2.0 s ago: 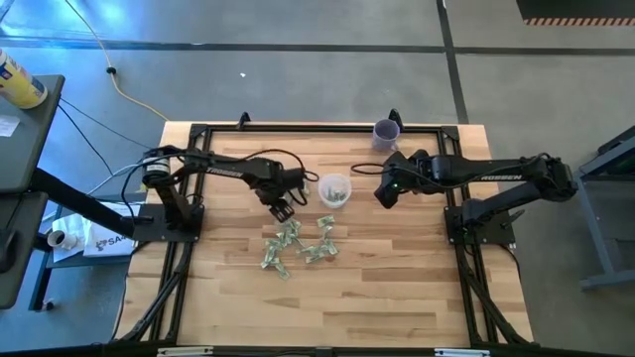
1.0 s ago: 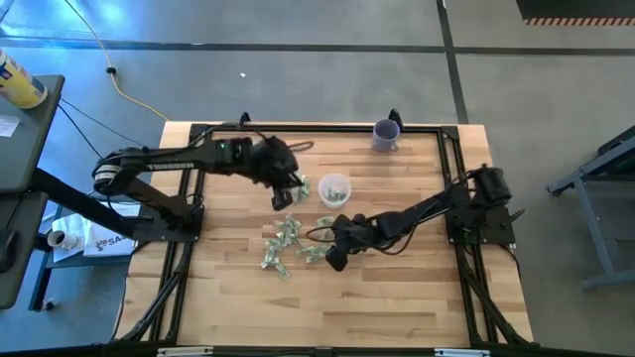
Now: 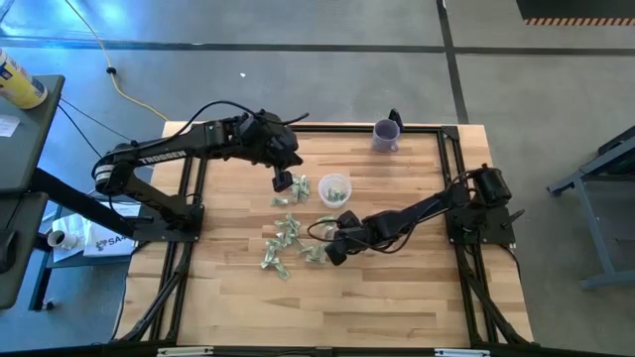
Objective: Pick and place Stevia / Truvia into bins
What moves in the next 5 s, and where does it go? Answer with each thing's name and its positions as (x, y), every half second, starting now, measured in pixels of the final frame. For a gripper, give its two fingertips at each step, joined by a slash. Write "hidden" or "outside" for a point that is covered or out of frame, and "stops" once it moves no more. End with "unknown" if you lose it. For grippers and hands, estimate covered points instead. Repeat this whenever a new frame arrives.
green sweetener packet: (328, 234) (330, 227) hidden hidden (333, 194) stops
robot's left gripper: (301, 160)/(302, 162) (303, 151)/(305, 158) (302, 148)/(305, 158) (284, 170)/(287, 178) (276, 193)/(278, 201) (282, 202)/(282, 210) (283, 202)/(283, 204) (288, 194)/(288, 205) (284, 200)/(284, 202) (275, 189)/(276, 198) (270, 195)/(266, 211)
robot's right gripper: (339, 244)/(339, 244) (339, 233)/(339, 233) (335, 192)/(335, 192) (325, 205)/(336, 198) (324, 214)/(334, 204) (334, 199)/(345, 183) (358, 191)/(372, 175) (370, 191)/(383, 174) (368, 196)/(382, 181) stops

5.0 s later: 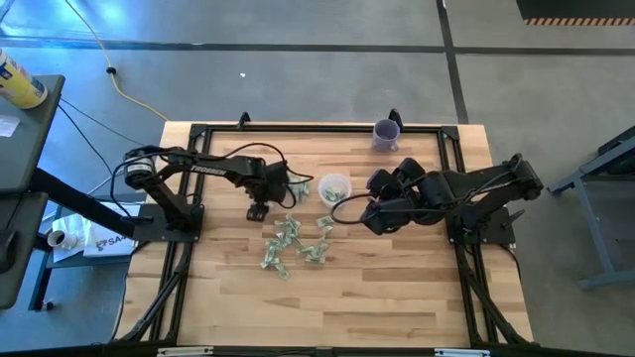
robot's left gripper: (270, 195)/(266, 211) (290, 194)/(290, 197) (341, 182)/(342, 185) (304, 154)/(309, 172) (278, 185)/(284, 198) (272, 210)/(276, 225) (276, 211)/(277, 228) (285, 220)/(284, 233) (266, 222)/(266, 224) (329, 181)/(329, 183) (320, 178)/(323, 190)
robot's right gripper: (370, 197)/(383, 180) (380, 195)/(392, 177) (404, 179)/(417, 161) (408, 171)/(421, 153) (392, 179)/(405, 161) (376, 176)/(388, 159) (375, 179)/(388, 163) (377, 177)/(390, 161) (386, 176)/(398, 160) (387, 168)/(400, 151) (386, 176)/(398, 159)

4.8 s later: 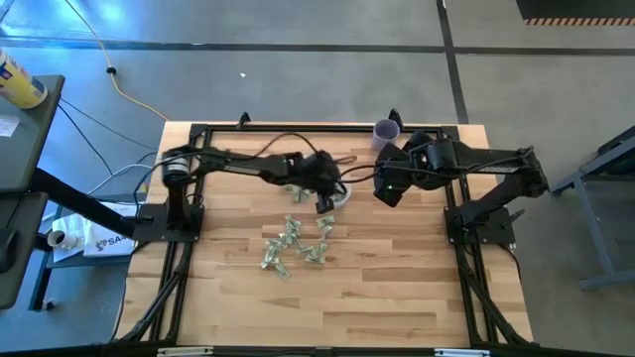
white plastic cup: (334, 189) (334, 189) (334, 189) (334, 189) (334, 189) (334, 189) (334, 192) (330, 185) (327, 178) stops
green sweetener packet: (335, 195) (335, 195) (335, 195) (335, 195) (335, 195) (335, 195) (335, 196) (330, 189) (327, 183) stops
green sweetener packet: (324, 233) (324, 233) (324, 233) (324, 233) hidden hidden hidden hidden hidden hidden (333, 179)
robot's left gripper: (337, 185)/(338, 192) (283, 170)/(286, 186) (290, 179)/(290, 194) (291, 181)/(291, 195) (280, 203)/(282, 217) (274, 207)/(277, 223) (270, 208)/(274, 223) (277, 203)/(280, 219) (275, 203)/(280, 219) (266, 218)/(271, 233) (264, 217)/(270, 231)
robot's right gripper: (387, 174)/(399, 157) (386, 173)/(398, 156) (386, 176)/(398, 159) (363, 190)/(374, 173) (329, 243)/(328, 224) (328, 244)/(323, 229) (329, 243)/(328, 239) (338, 208)/(338, 208) (329, 178)/(330, 175) (350, 209)/(351, 191) (322, 237)/(320, 218)

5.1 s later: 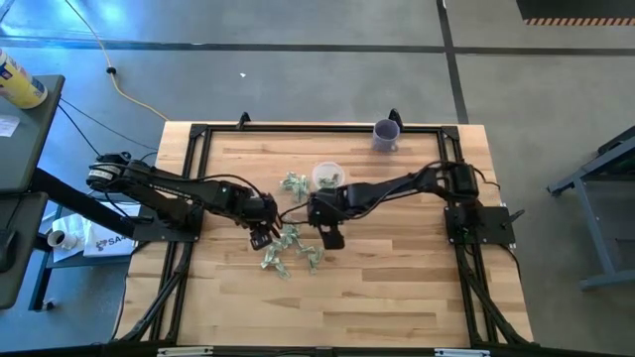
green sweetener packet: (270, 255) (270, 255) (270, 255) (270, 255) hidden hidden hidden hidden hidden (323, 174) (325, 174)
robot's left gripper: (263, 217)/(268, 231) (261, 217)/(266, 232) (264, 216)/(269, 231) (261, 222)/(267, 235) (259, 234)/(263, 250) (274, 234)/(271, 250) (273, 233)/(273, 237) (269, 223)/(268, 224) (308, 161)/(308, 162) (304, 157)/(305, 170) (276, 196)/(280, 210)
robot's right gripper: (321, 235)/(320, 217) (325, 227)/(325, 219) (324, 200)/(324, 200) (326, 178)/(329, 173) (343, 222)/(341, 209) (342, 242)/(342, 229) (345, 240)/(346, 228) (367, 202)/(369, 194) (375, 191)/(379, 184) (379, 192)/(382, 186) (336, 244)/(335, 235)

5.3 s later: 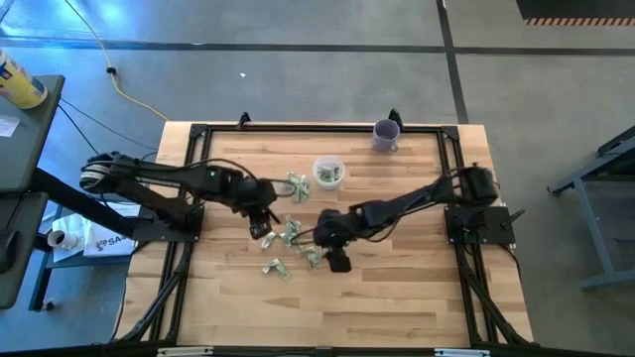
green sweetener packet: (319, 254) hidden hidden hidden hidden (328, 174) stops
green sweetener packet: (268, 240) (268, 240) (268, 240) hidden hidden hidden hidden hidden (331, 168) stops
robot's left gripper: (266, 208)/(271, 220) (261, 218)/(264, 231) (259, 212)/(262, 224) (259, 206)/(264, 218) (259, 226)/(266, 235) (263, 236)/(272, 244) (271, 220)/(271, 222) (301, 164)/(302, 165) (327, 161)/(332, 167) (280, 175)/(285, 185) (262, 207)/(266, 213)
robot's right gripper: (321, 258)/(319, 244) (323, 260)/(320, 249) (328, 196)/(328, 196) (330, 175)/(333, 167) (359, 186)/(364, 171) (366, 196)/(374, 183) (365, 194)/(373, 182) (365, 198)/(373, 186) (383, 203)/(392, 190) (357, 213)/(363, 200) (321, 247)/(319, 232)

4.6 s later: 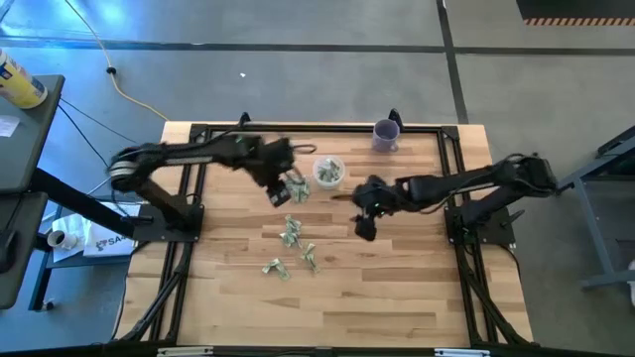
green sweetener packet: (309, 252) (309, 252) hidden hidden hidden hidden hidden hidden hidden (327, 179) (327, 179)
robot's left gripper: (277, 182)/(282, 191) (260, 211)/(264, 217) (250, 219)/(254, 226) (244, 212)/(248, 219) (255, 209)/(258, 216) (254, 209)/(259, 216) (254, 208)/(259, 214) (254, 208)/(259, 214) (255, 218)/(257, 226) (259, 240)/(261, 257) (267, 259)/(269, 275)
robot's right gripper: (350, 220)/(354, 206) (312, 250)/(310, 234) (310, 253)/(307, 240) (317, 226)/(317, 225) (336, 166)/(336, 165) (331, 166)/(331, 165) (329, 177)/(330, 175) (324, 179)/(326, 172) (331, 232)/(332, 223) (367, 271)/(371, 258) (400, 275)/(406, 263)

